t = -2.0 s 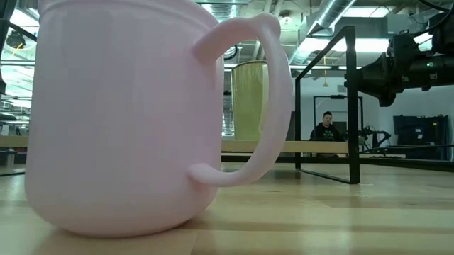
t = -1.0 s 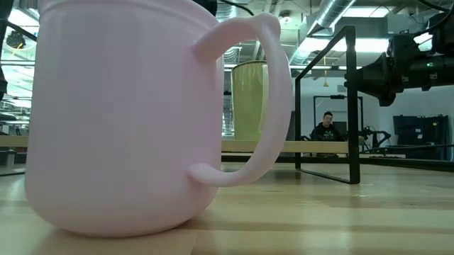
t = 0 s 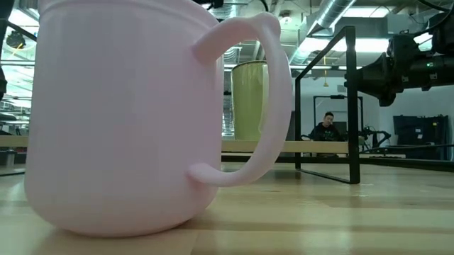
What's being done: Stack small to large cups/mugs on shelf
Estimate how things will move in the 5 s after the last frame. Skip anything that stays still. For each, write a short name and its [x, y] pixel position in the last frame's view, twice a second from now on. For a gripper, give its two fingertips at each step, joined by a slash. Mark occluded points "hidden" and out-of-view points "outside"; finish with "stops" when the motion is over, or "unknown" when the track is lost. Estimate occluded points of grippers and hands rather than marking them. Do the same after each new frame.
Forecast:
robot's left gripper: [192, 84]/[192, 84] [194, 89]/[194, 89] [194, 89]/[195, 88] [195, 89]/[196, 87] [195, 90]/[197, 86] [196, 68]/[197, 64] [177, 13]/[180, 9] [135, 9]/[136, 2] [112, 30]/[112, 23] outside outside

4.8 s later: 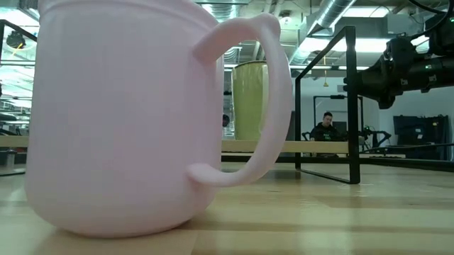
robot's left gripper: outside outside outside outside outside [125, 28]/outside [121, 51]/[142, 24] [126, 74]/[148, 51] [128, 90]/[150, 68] [131, 89]/[155, 66] [129, 85]/[144, 68]

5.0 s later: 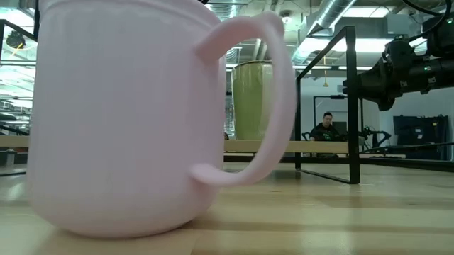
pink mug: [142, 113] [127, 83] [112, 53] [97, 23] [111, 36] [123, 50] [129, 71] [122, 91] [125, 101] [126, 107] [128, 108]
robot's left gripper: [129, 85]/[144, 68] [131, 86]/[132, 86] [132, 67]/[132, 67] [105, 17]/[105, 17] [130, 37]/[130, 37] [138, 44]/[138, 44] [142, 66]/[142, 66] [138, 85]/[138, 85] [142, 91]/[142, 91] [140, 100]/[140, 100] [141, 105]/[141, 105]

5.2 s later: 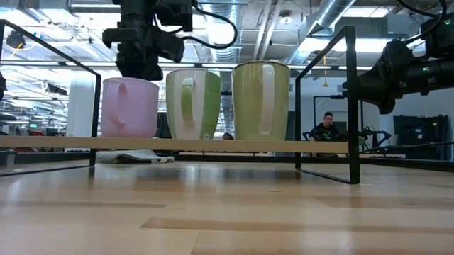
robot's left gripper: [144, 104]/[143, 103] [140, 103]/[140, 103] [140, 102]/[139, 101] [140, 102]/[139, 101] [141, 102]/[139, 100] [141, 104]/[135, 97] [142, 100]/[135, 91] [140, 69]/[134, 58] outside [121, 20]/[124, 17] [98, 34]/[104, 28]

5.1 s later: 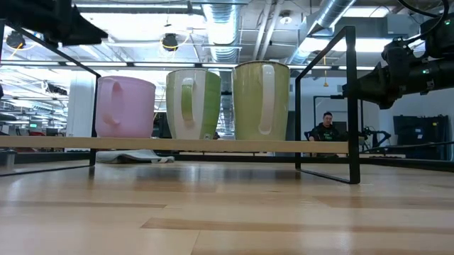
robot's left gripper: [101, 40]/[107, 34] [107, 50]/[114, 46] [115, 66]/[122, 64] [114, 76]/[123, 74] [117, 76]/[125, 74] [109, 70]/[119, 70] [98, 85]/[111, 85] [92, 87]/[106, 85] stops
robot's right gripper: [342, 88]/[343, 94] [342, 87]/[343, 91] [343, 79]/[343, 83] [344, 83]/[345, 87] [344, 86]/[345, 91] [344, 86]/[345, 90] [344, 86]/[345, 90] [345, 88]/[345, 93] [344, 88]/[345, 92] [343, 83]/[344, 88] [347, 80]/[348, 85]

